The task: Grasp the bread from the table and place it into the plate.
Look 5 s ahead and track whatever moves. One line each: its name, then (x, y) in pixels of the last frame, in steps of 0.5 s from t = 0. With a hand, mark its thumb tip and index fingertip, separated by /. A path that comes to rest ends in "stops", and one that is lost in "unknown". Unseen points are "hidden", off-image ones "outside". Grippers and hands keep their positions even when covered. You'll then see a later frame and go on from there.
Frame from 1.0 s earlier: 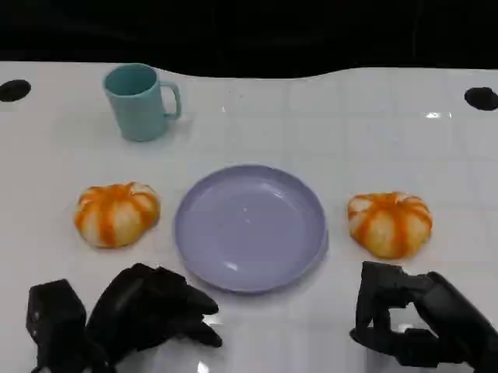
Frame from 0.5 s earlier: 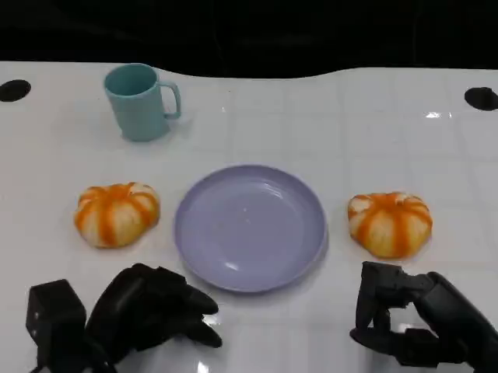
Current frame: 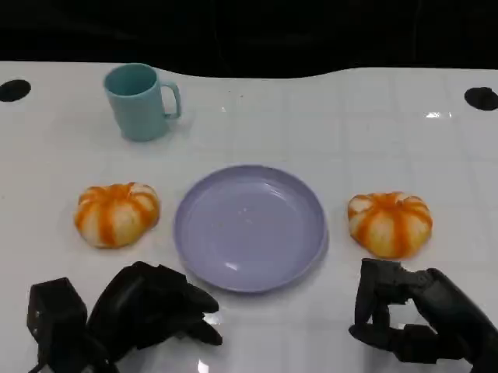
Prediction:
orange striped bread roll: (390, 224) (390, 224) (390, 224) (390, 224) (390, 224) (390, 224) (391, 220) (394, 217) (392, 216) (370, 204) (335, 186)
right robot hand: (349, 329)/(358, 327) (352, 315)/(353, 301) (369, 277)/(347, 212) (390, 272)/(370, 185) (389, 267)/(368, 182) (388, 261)/(366, 179) (389, 255)/(375, 181) (392, 251)/(382, 181) (389, 250)/(380, 197) (370, 241)/(359, 193) (341, 226)/(325, 177)

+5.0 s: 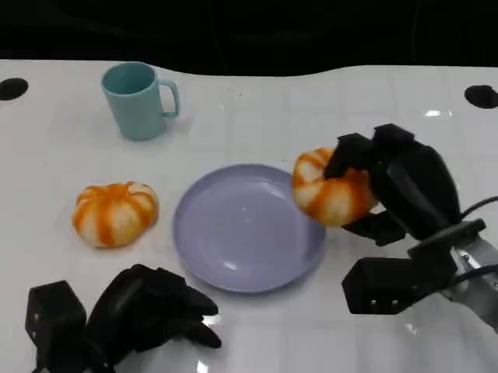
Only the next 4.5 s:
orange striped bread roll: (335, 186) (274, 199) (258, 223) (260, 227) (263, 230) (266, 234) stops
right robot hand: (341, 226)/(325, 177) (286, 235)/(261, 188) (268, 253)/(242, 207) (273, 252)/(245, 194) (277, 251)/(248, 182) (281, 249)/(251, 169) (310, 275)/(284, 220) (338, 303)/(331, 282) (351, 318)/(358, 314) (354, 316)/(363, 313)

